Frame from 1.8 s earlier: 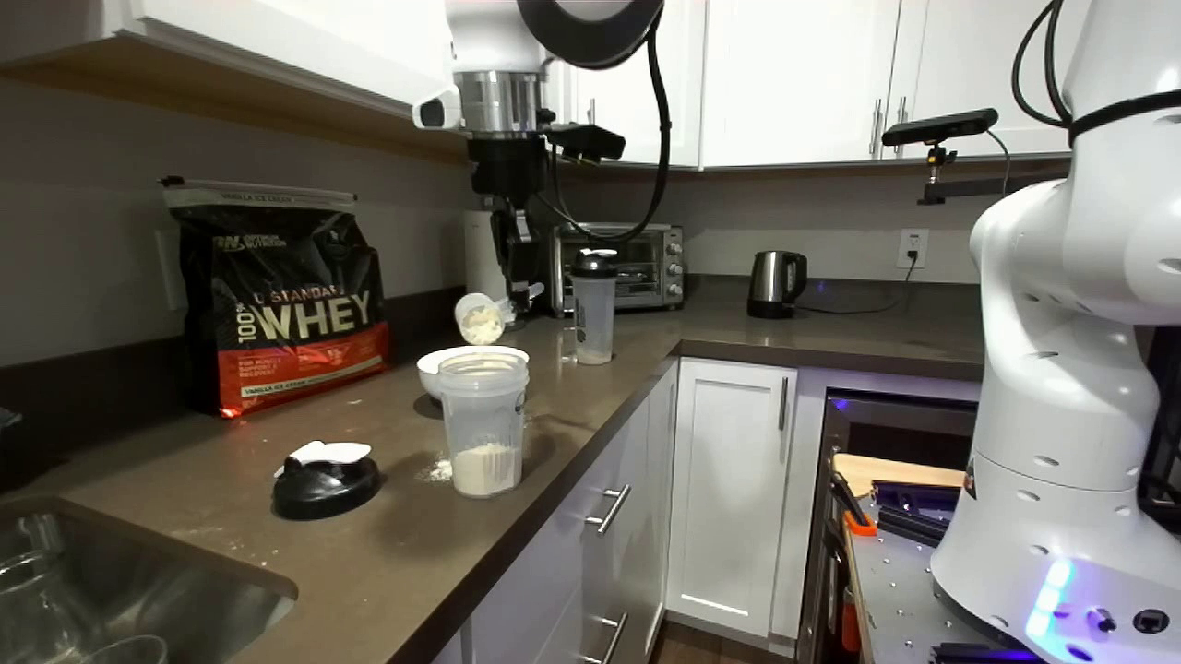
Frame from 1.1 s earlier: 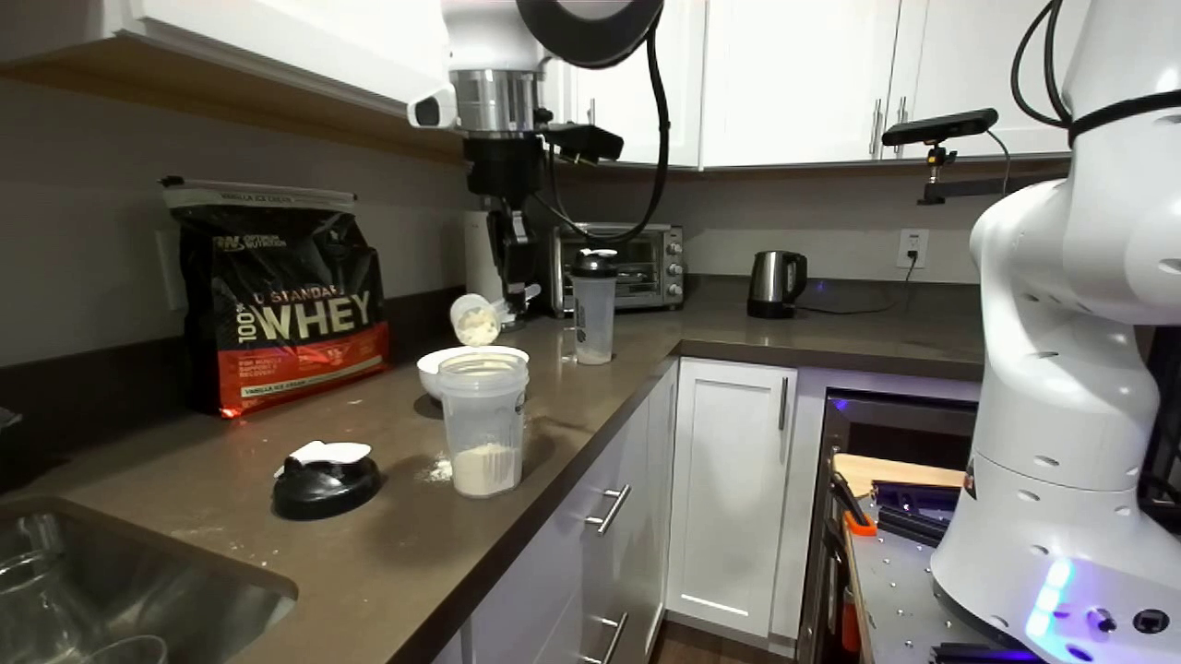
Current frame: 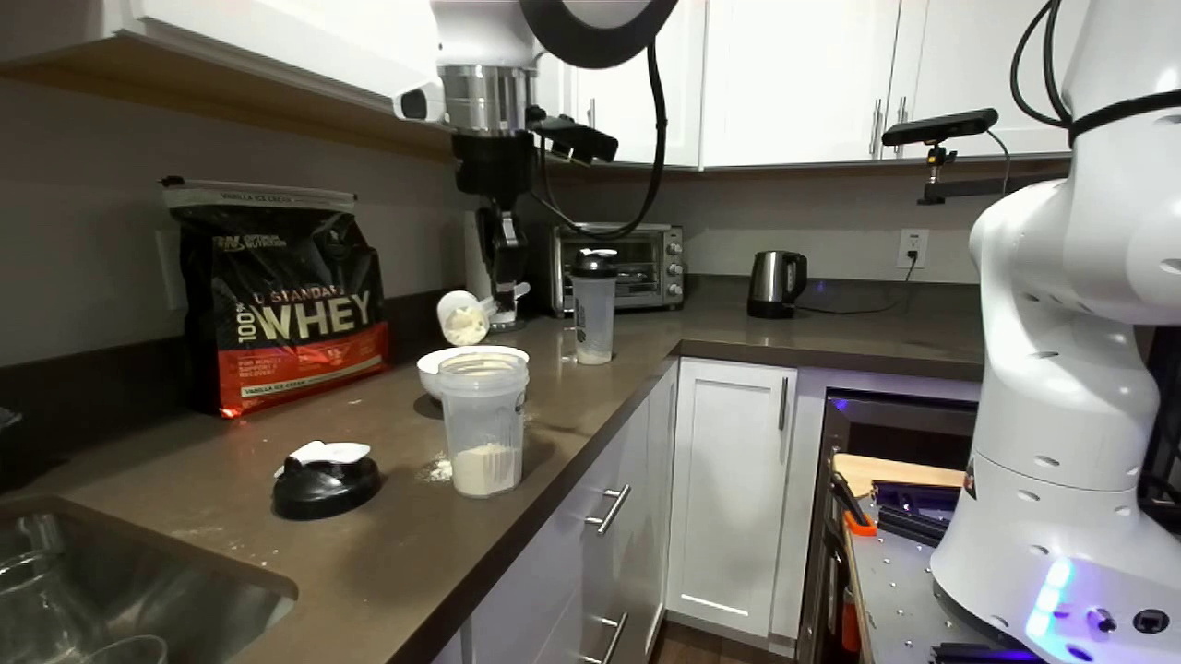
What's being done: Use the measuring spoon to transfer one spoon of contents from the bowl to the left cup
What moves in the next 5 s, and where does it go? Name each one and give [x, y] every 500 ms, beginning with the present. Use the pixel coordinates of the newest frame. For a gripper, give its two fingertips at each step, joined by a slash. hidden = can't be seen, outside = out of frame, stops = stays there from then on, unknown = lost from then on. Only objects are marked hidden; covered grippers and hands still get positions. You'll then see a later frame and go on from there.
clear plastic measuring scoop: [469, 315] [470, 317] [472, 322] [471, 325] [470, 321] [475, 319] [479, 320] [480, 324] [480, 328] [480, 335] [482, 338]
gripper: [503, 307]/[504, 309] [504, 308]/[506, 310] [506, 312]/[507, 314] [506, 317]/[507, 319] [505, 313]/[506, 315] [509, 311]/[510, 313] [513, 311]/[514, 313] [514, 317]/[515, 319] [515, 320]/[516, 323] [514, 328]/[516, 331] [516, 333]/[518, 336]

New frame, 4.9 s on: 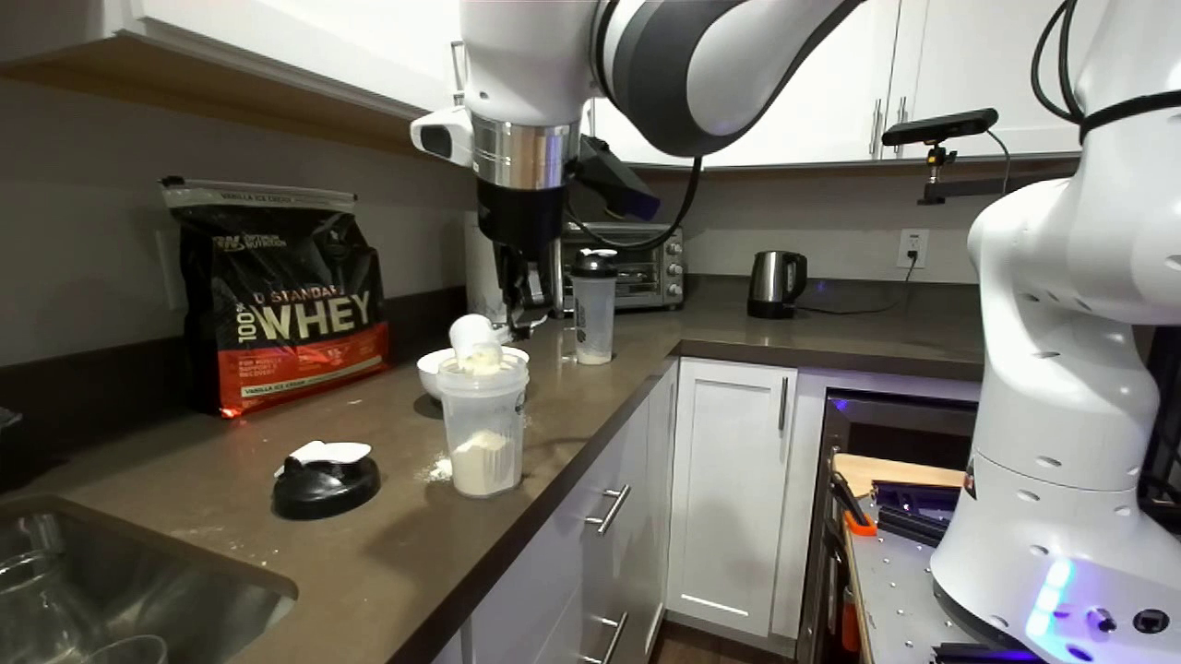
clear plastic measuring scoop: [482, 339] [483, 336] [493, 339] [493, 341] [488, 333] [485, 325] [485, 300] [491, 313] [499, 331] [499, 352] [491, 363]
gripper: [517, 333]/[518, 336] [518, 330]/[519, 333] [527, 335]/[528, 338] [528, 338]/[529, 341] [524, 327]/[525, 331] [521, 320]/[521, 324] [513, 295]/[513, 298] [514, 305]/[513, 308] [523, 326]/[523, 328] [527, 350]/[526, 352] [528, 351]/[526, 359]

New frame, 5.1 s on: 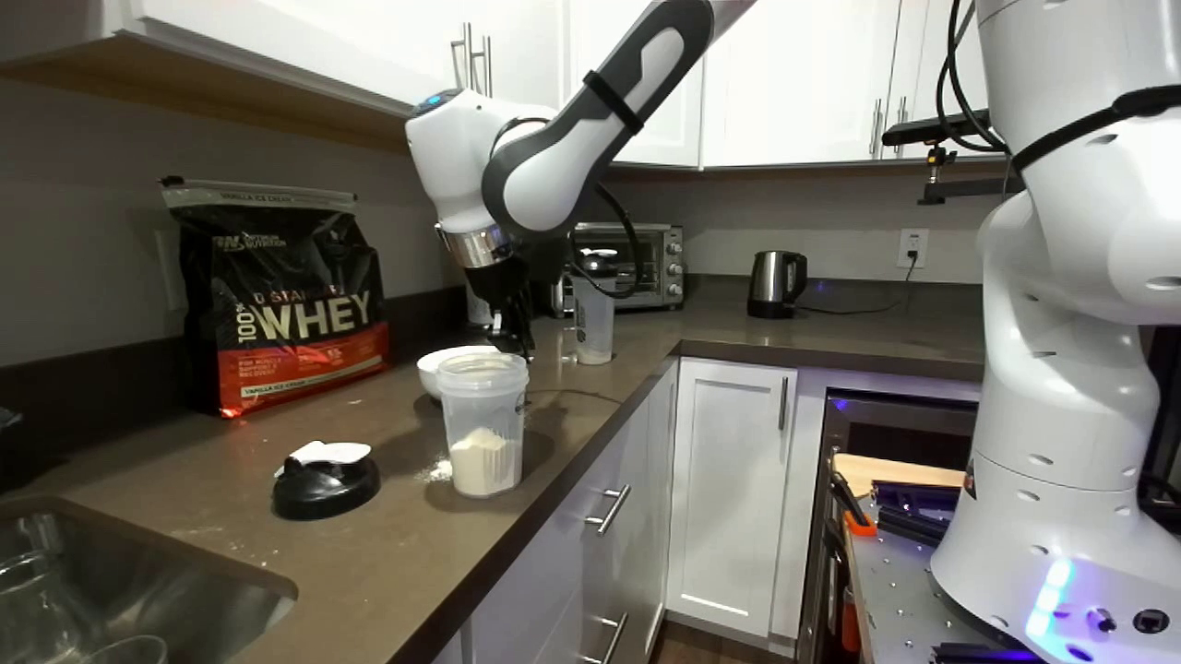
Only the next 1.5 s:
gripper: [528, 349]/[524, 361] [514, 320]/[504, 348] [514, 292]/[507, 319] [515, 288]/[519, 304]

